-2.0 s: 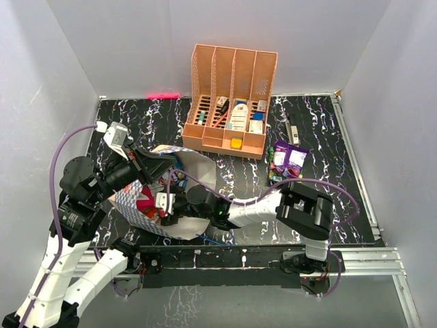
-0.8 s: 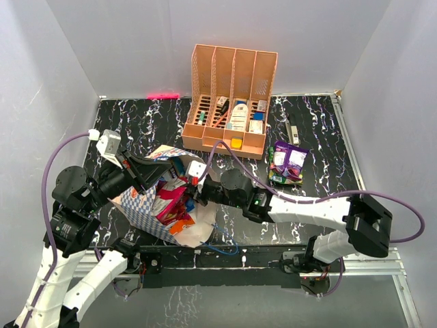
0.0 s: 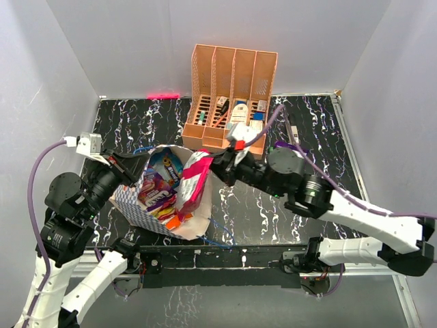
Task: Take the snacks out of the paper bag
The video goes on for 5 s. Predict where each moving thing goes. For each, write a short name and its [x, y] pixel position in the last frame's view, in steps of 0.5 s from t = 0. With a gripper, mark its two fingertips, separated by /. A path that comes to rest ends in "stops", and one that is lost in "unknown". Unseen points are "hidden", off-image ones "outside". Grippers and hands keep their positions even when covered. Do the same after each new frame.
blue checkered paper bag: [163, 193] [159, 185] [159, 186] [159, 186] [159, 186] [159, 186] [160, 187] [162, 189] [165, 192] [165, 195] [164, 197]
red snack bag: [193, 182] [248, 165] [236, 173] [235, 181] [234, 195] [232, 205] [232, 208] [233, 208] stops
blue snack bag with fruit print: [165, 169] [165, 169] [165, 170] [165, 170] [165, 170] [165, 170] [165, 171] [166, 173] [167, 176] stops
robot's left gripper: [148, 153]/[149, 153] [134, 152]/[136, 152] [133, 152]/[134, 152] [131, 153]/[132, 153] [133, 151]/[134, 151] [132, 151]/[133, 151] [133, 151]/[134, 151] [136, 154]/[137, 154] [147, 167]/[148, 167] [153, 171]/[154, 171] [152, 166]/[153, 167]
robot's right gripper: [201, 159]/[202, 157] [256, 143]/[258, 142] [248, 155]/[250, 154] [244, 169]/[245, 168] [238, 222]/[251, 217] [231, 215]/[247, 204] [226, 196]/[240, 194] [229, 202]/[242, 197] [231, 208]/[245, 204] [204, 200]/[212, 181] [165, 198]/[174, 184]

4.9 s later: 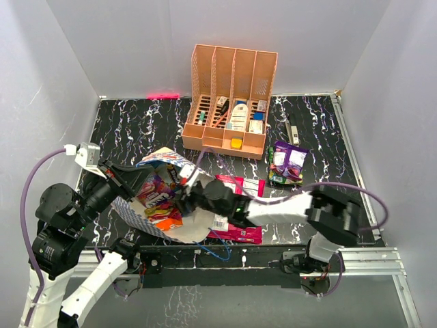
blue checkered paper bag: [164, 197] [164, 197] [164, 197] [163, 196] [161, 194] [160, 193] [160, 194] [160, 196] [158, 194] [154, 192] [157, 197]
blue snack bag with fruit print: [166, 178] [165, 178] [163, 177] [161, 176] [159, 175] [158, 175] [158, 175] [158, 174] [156, 172] [152, 170] [155, 175]
robot's right gripper: [168, 199]/[177, 185] [154, 189]/[167, 176] [168, 176]/[178, 166] [162, 183]/[175, 164] [162, 177]/[169, 169] [165, 173]/[166, 171] [156, 188]/[157, 186] [171, 171]/[179, 165] [158, 177]/[174, 168] [156, 175]/[163, 170] [164, 181]/[166, 179]

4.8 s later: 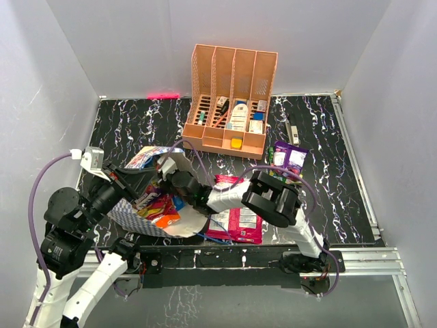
blue checkered paper bag: [156, 193] [159, 203] [160, 207] [160, 206] [157, 205] [155, 198] [154, 194] [155, 199] [156, 204] [154, 202] [152, 201]
blue snack bag with fruit print: [153, 172] [158, 182] [161, 187] [162, 187] [160, 184] hidden hidden hidden [159, 187] [156, 187] [152, 186]
robot's left gripper: [156, 169]/[157, 170] [156, 170]/[157, 171] [154, 168]/[155, 168] [155, 167]/[156, 168] [158, 167]/[159, 167] [158, 168]/[159, 168] [154, 169]/[155, 169] [146, 162]/[147, 162] [140, 158]/[141, 158] [133, 150]/[134, 150] [128, 143]/[129, 142]
robot's right gripper: [161, 176]/[162, 175] [172, 188]/[173, 186] [163, 170]/[164, 168] [168, 182]/[174, 177] [156, 169]/[172, 162] [154, 164]/[168, 158] [157, 161]/[159, 160] [154, 170]/[155, 169] [157, 172]/[159, 171] [161, 173]/[162, 171] [145, 168]/[147, 166]

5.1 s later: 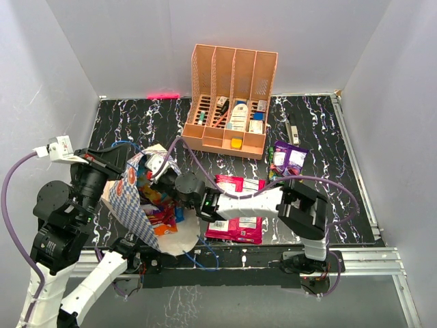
blue checkered paper bag: [151, 200] [150, 193] [149, 190] [150, 191] [150, 191] [151, 192] [150, 193] stops
blue snack bag with fruit print: [152, 185] [156, 181] [168, 182] [181, 198] [181, 198] [181, 198] [179, 198] [179, 197] [187, 195] [215, 194] [240, 201]
robot's left gripper: [126, 142]/[127, 142] [119, 144]/[120, 143] [116, 145]/[117, 145] [124, 146]/[125, 146] [127, 147]/[128, 147] [131, 148]/[132, 148] [140, 152]/[142, 152] [142, 155]/[143, 155] [136, 158]/[137, 158] [132, 159]/[133, 159] [130, 159]/[131, 158]
robot's right gripper: [145, 167]/[146, 165] [149, 159]/[150, 157] [163, 152]/[164, 150] [179, 158]/[185, 152] [180, 187]/[194, 176] [183, 190]/[193, 183] [182, 196]/[197, 184] [180, 187]/[182, 185] [183, 188]/[185, 186] [217, 184]/[218, 182] [239, 193]/[240, 191]

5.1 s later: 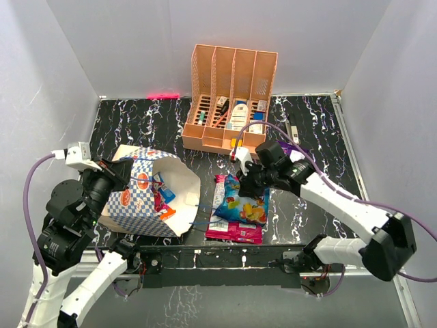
blue checkered paper bag: [147, 193] [144, 191] [144, 190] [143, 190] [140, 189] [123, 189] [126, 192] [129, 197] [133, 200] stops
blue snack bag with fruit print: [242, 202] [233, 202] [237, 206] [241, 207] [242, 207] [239, 208] [235, 204] [241, 204] stops
robot's left gripper: [130, 158]/[131, 158] [105, 153]/[106, 153] [103, 147]/[104, 147] [92, 153]/[93, 152] [79, 162]/[80, 161] [69, 168]/[71, 167] [89, 160]/[90, 160] [99, 154]/[101, 153] [112, 150]/[114, 150] [130, 151]/[131, 151] [119, 150]/[120, 150]
robot's right gripper: [238, 194]/[239, 193] [227, 196]/[228, 194] [233, 202]/[234, 201] [238, 201]/[239, 199] [239, 202]/[240, 201] [238, 202]/[238, 201] [228, 195]/[231, 191] [228, 184]/[239, 172] [228, 193]/[233, 189] [224, 197]/[234, 190] [212, 189]/[222, 177]

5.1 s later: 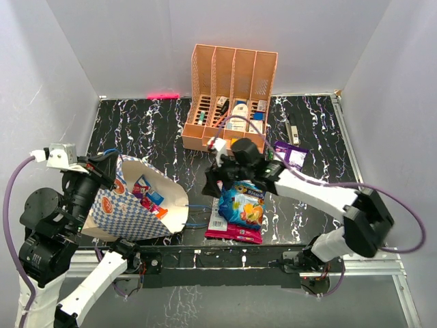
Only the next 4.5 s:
blue checkered paper bag: [137, 200] [136, 200] [135, 199] [132, 191] [132, 174] [134, 182] [141, 176] [157, 159] [164, 175] [170, 181]
robot's left gripper: [116, 150]/[117, 150] [112, 150]/[114, 150] [107, 149]/[108, 149] [92, 151]/[94, 151] [110, 134]/[111, 133] [120, 128]/[122, 129] [142, 129]/[144, 130] [162, 115]/[163, 115] [151, 142]/[152, 142] [155, 150]/[156, 150]
robot's right gripper: [202, 192]/[211, 179] [193, 211]/[201, 199] [183, 218]/[187, 212] [174, 203]/[175, 202] [171, 181]/[172, 180] [166, 198]/[167, 197] [167, 186]/[168, 185] [182, 171]/[183, 171] [184, 192]/[190, 189] [203, 200]/[217, 185]

